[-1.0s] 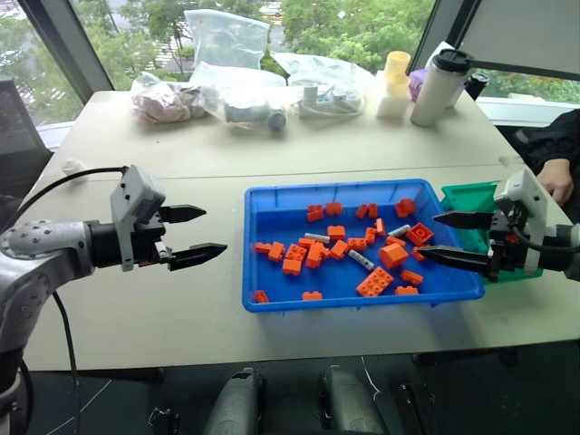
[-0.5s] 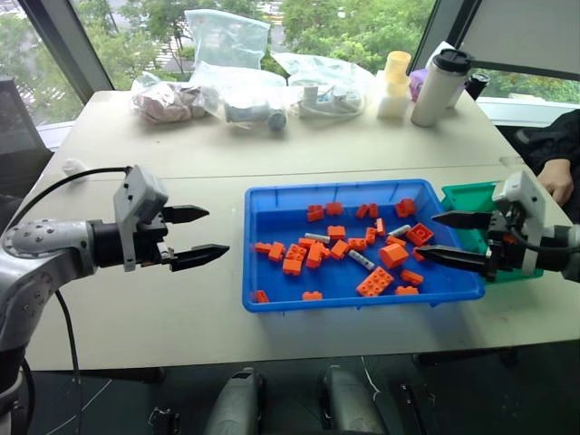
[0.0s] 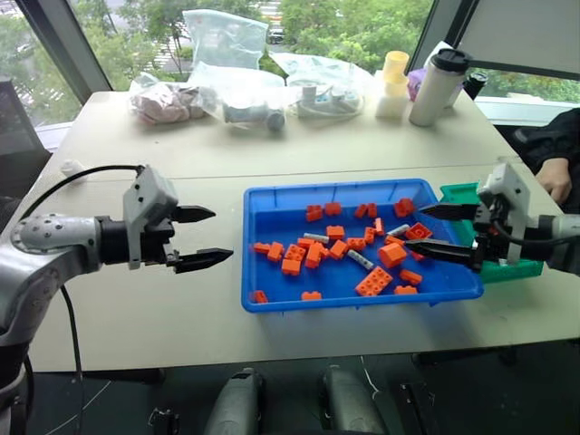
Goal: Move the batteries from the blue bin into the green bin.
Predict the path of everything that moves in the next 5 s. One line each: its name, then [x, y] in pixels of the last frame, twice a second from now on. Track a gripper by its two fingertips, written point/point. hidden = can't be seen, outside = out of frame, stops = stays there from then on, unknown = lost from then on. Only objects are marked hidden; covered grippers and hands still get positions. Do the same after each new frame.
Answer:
grey battery: [316, 237] [316, 237] [316, 237] [316, 237] [316, 237] [351, 225] [438, 194] [504, 208] [490, 240] hidden [490, 240]
left gripper: [216, 214]/[234, 252] [226, 215]/[237, 261] [222, 222]/[237, 265] [224, 221]/[239, 264] [225, 221]/[241, 263] [241, 214]/[256, 256] [278, 198]/[291, 240] [294, 198]/[304, 241] [287, 206]/[294, 250] [275, 220]/[279, 267] [274, 229]/[280, 276]
right gripper: [419, 210]/[404, 244] [327, 199]/[321, 240] [311, 220]/[309, 235] [312, 225]/[310, 238] [313, 229]/[311, 241] [349, 221]/[346, 230] [436, 192]/[431, 198] [506, 207]/[498, 213] [470, 203]/[440, 227] [386, 230]/[366, 259] [367, 249]/[351, 273]

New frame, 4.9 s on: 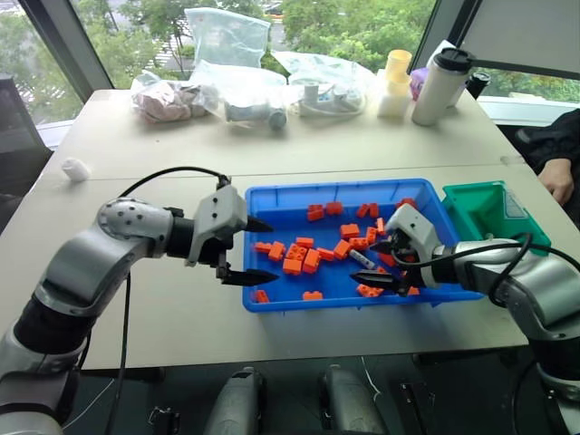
grey battery: [361, 259] [359, 263] [382, 216] [424, 221] [466, 226] hidden hidden hidden hidden [480, 230] [480, 230]
grey battery: hidden hidden [399, 231] [399, 231] [399, 231] [400, 231] [402, 231] [400, 231] [407, 221] [485, 174] [480, 222]
left gripper: [274, 229]/[280, 276] [275, 230]/[282, 276] [290, 208]/[300, 254] [294, 204]/[304, 250] [298, 201]/[308, 246] [291, 208]/[300, 254] [287, 215]/[294, 262] [291, 214]/[297, 261] [295, 208]/[302, 255] [314, 186]/[323, 234] [320, 183]/[330, 228]
right gripper: [369, 247]/[350, 275] [360, 256]/[353, 265] [385, 212]/[379, 220] [435, 191]/[413, 205] [485, 169]/[448, 191] [440, 189]/[413, 213] [399, 211]/[382, 235] [396, 222]/[382, 243] [406, 218]/[395, 227] [481, 170]/[474, 176] [522, 174]/[487, 201]

